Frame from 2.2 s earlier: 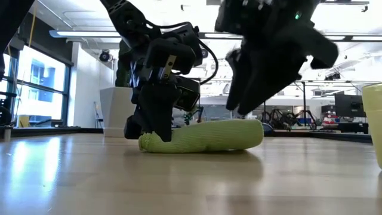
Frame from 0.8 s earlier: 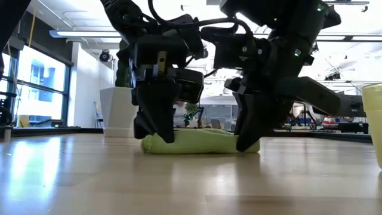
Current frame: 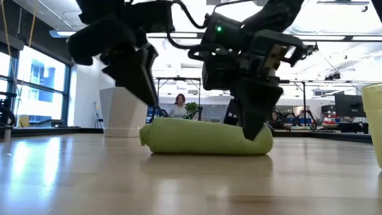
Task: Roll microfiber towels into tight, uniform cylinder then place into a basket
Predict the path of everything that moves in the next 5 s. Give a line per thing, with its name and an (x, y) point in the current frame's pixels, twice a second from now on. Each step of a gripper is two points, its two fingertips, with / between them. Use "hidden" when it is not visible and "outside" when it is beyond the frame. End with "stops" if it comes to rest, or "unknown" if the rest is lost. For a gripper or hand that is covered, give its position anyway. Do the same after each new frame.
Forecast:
green microfiber towel: (205, 137) (207, 137) (208, 139) (213, 137) (203, 136) (198, 135) stops
robot's left gripper: (156, 90)/(153, 91) (168, 101)/(162, 105) (182, 127)/(178, 135) (174, 142)/(173, 141) (169, 135)/(170, 134) (170, 132)/(171, 131) (170, 132)/(171, 131) (170, 132)/(171, 131) (173, 131)/(174, 130) stops
robot's right gripper: (246, 139)/(246, 139) (239, 137)/(239, 137) (239, 137)/(239, 137) (252, 117)/(245, 126) (254, 96)/(241, 94) (245, 124)/(231, 118) (242, 137)/(230, 129) (245, 132)/(228, 121) (242, 126)/(227, 114) (236, 135)/(222, 122) (224, 136)/(213, 121)

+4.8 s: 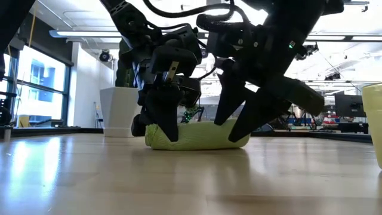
green microfiber towel: (198, 135) (195, 135) (193, 135) (194, 136) (201, 135) (233, 112) (267, 84) hidden hidden hidden hidden
robot's left gripper: (174, 130)/(175, 129) (176, 128)/(177, 127) (171, 115)/(172, 113) (148, 131)/(149, 125) (112, 105)/(110, 101) (109, 17)/(110, 10) outside (110, 0)/outside outside outside outside
robot's right gripper: (230, 138)/(218, 124) (221, 150)/(211, 135) (217, 150)/(214, 145) (221, 157)/(221, 157) (232, 150)/(232, 150) (242, 140)/(242, 140) (275, 77)/(275, 77) outside outside outside outside

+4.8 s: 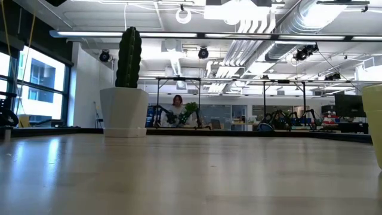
robot's left gripper: outside outside outside outside outside outside outside outside outside outside (160, 19)/(161, 15)
robot's right gripper: outside outside outside (346, 21)/(327, 38) (337, 33)/(319, 49) (333, 28)/(314, 42) (316, 48)/(304, 57) (313, 44)/(303, 54) (294, 52)/(294, 60) stops

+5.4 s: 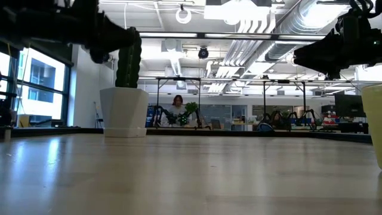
robot's left gripper: (138, 29)/(138, 24) (117, 35)/(117, 31) (106, 35)/(106, 30) (103, 35)/(102, 30) stops

